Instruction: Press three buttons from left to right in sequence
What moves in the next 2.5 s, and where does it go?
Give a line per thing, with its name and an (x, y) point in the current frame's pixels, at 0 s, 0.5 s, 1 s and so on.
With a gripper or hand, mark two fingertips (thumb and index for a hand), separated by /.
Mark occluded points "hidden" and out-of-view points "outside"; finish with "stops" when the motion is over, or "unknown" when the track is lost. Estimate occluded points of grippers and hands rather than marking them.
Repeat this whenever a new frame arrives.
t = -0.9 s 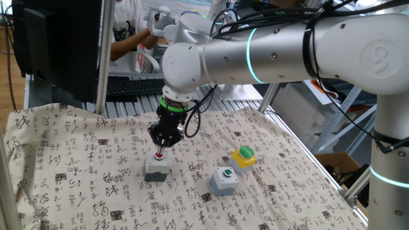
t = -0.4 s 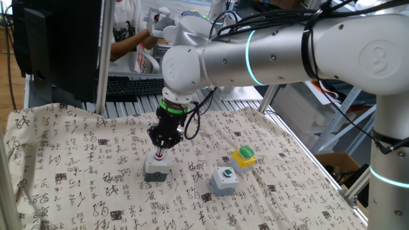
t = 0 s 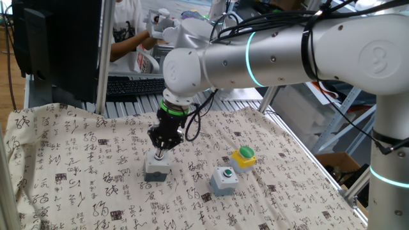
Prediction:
human hand on the left: (157, 28)/(160, 26) (159, 23)/(162, 21) (161, 21)/(164, 19) (163, 22)/(166, 20) (160, 43)/(165, 46) (157, 65)/(164, 72)
human hand on the right: (155, 20)/(160, 19) (157, 17)/(161, 15) (159, 15)/(163, 13) (163, 13)/(168, 11) (165, 13)/(170, 11) (166, 13)/(171, 11)
gripper: (158, 156)/(158, 156) (159, 156)/(159, 156) (162, 152)/(162, 152) (168, 150)/(168, 150) (173, 149)/(173, 149) (174, 149)/(174, 149)

